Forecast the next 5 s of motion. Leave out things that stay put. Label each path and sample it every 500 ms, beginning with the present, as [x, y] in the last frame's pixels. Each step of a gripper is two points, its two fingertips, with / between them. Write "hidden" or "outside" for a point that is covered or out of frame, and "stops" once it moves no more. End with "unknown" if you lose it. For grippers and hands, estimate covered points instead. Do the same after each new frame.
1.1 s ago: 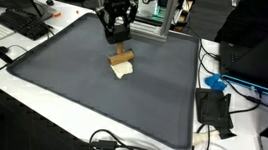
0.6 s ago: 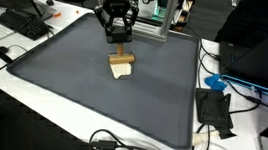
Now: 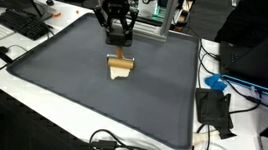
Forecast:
wooden dough roller: [120, 57] [117, 62] [118, 61] [119, 59] [120, 55] [121, 50] [121, 42] [120, 33] [126, 20] [139, 7] [150, 2]
black robot gripper: [109, 40]/[128, 42] [108, 42]/[125, 46] [109, 40]/[125, 45] [111, 38]/[126, 43] [112, 36]/[126, 41] [113, 32]/[127, 36] [111, 22]/[125, 26] [110, 13]/[123, 16] outside outside outside

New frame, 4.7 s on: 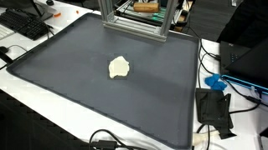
wooden dough roller: [146, 3] [153, 1] [153, 2] [152, 4] stops

